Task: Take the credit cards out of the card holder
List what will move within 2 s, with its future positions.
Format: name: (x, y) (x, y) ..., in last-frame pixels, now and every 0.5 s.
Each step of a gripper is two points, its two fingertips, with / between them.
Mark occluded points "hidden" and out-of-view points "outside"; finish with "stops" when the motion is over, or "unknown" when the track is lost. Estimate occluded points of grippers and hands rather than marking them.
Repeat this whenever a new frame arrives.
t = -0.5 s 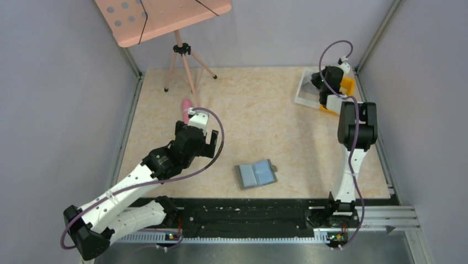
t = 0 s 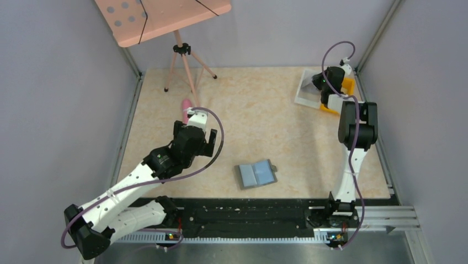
robot's left gripper: (187, 136)/(209, 141) (187, 137)/(210, 142) (199, 136)/(221, 139) (197, 134)/(218, 132) (201, 144)/(219, 142)
robot's right gripper: (314, 77)/(314, 77) (316, 70)/(318, 72) (306, 77)/(310, 79) (283, 123)/(293, 124) (285, 137)/(300, 138)

